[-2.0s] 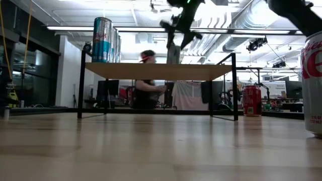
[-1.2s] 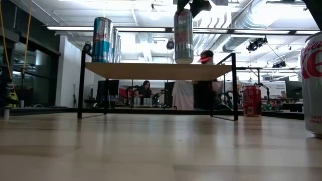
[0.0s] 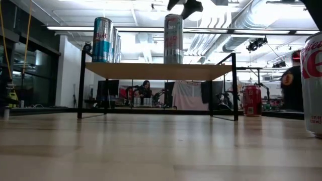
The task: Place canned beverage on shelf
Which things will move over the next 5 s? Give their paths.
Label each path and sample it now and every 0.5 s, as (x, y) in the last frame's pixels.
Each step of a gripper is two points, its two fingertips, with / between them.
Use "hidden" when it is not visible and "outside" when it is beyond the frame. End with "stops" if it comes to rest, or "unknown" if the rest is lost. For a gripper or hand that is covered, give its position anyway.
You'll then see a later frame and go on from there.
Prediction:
silver Celsius Peach Vibe can: (174, 40) (174, 40) (173, 40) (172, 40) (164, 41) (153, 42) (148, 41) (144, 41) (139, 40) (132, 39) (129, 39)
robot's right gripper: (171, 10)/(179, 21) (205, 6)/(209, 12) (196, 29)/(197, 30) (185, 48)/(185, 48) (176, 41)/(176, 41) (163, 45)/(163, 45) (150, 44)/(150, 44) (156, 53)/(156, 53) (150, 48)/(150, 48) (140, 44)/(140, 44) (142, 45)/(142, 45)

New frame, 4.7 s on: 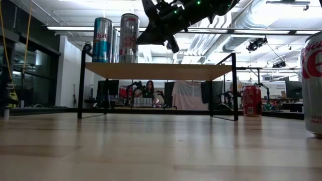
robot's right gripper: (138, 43)/(138, 43) (145, 46)/(145, 46) (141, 40)/(141, 40) (135, 39)/(135, 39) (147, 29)/(147, 29) outside outside outside outside outside outside

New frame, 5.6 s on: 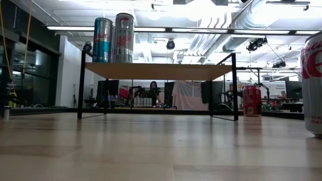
silver Celsius Peach Vibe can: hidden hidden hidden hidden hidden hidden hidden (166, 1) (181, 4) (194, 4) (179, 23)
robot's right gripper: outside outside outside outside outside outside outside outside/(146, 1) outside/(159, 8) outside/(194, 19) (165, 21)/(173, 31)

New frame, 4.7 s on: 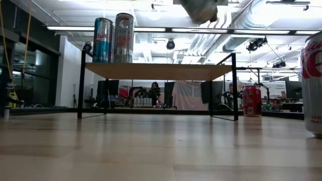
silver Celsius Peach Vibe can: (195, 3) (172, 32) (168, 40) (170, 39) (175, 38) (183, 39) (186, 39) (187, 39) (187, 39) (187, 39) (181, 41)
robot's right gripper: outside/(178, 6) (162, 32)/(170, 41) (157, 37)/(167, 46) (156, 37)/(167, 46) (165, 30)/(175, 40) (177, 19)/(187, 30) (184, 11)/(192, 23) outside/(202, 11) (215, 23)/(217, 28) (201, 41)/(201, 41) (191, 43)/(191, 43)

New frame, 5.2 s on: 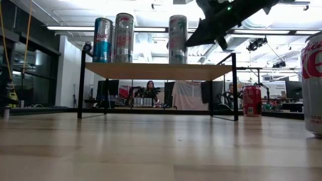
silver Celsius Peach Vibe can: (178, 41) (167, 43) (155, 46) (154, 46) (149, 47) (143, 46) (137, 45) (136, 45) (134, 45) (130, 46) (129, 46)
robot's right gripper: (186, 46)/(186, 46) (174, 45)/(174, 45) (161, 49)/(161, 49) (164, 49)/(164, 49) (157, 46)/(157, 46) (152, 45)/(152, 45) (146, 41)/(146, 41) (149, 48)/(149, 48) (145, 44)/(145, 44) (141, 38)/(141, 38) (143, 40)/(143, 40)

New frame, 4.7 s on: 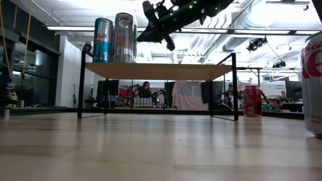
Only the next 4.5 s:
robot's right gripper: (139, 41)/(139, 41) (159, 39)/(159, 39) (206, 20)/(206, 20) (211, 3)/(211, 3) outside outside outside outside/(208, 9) outside/(212, 2) outside

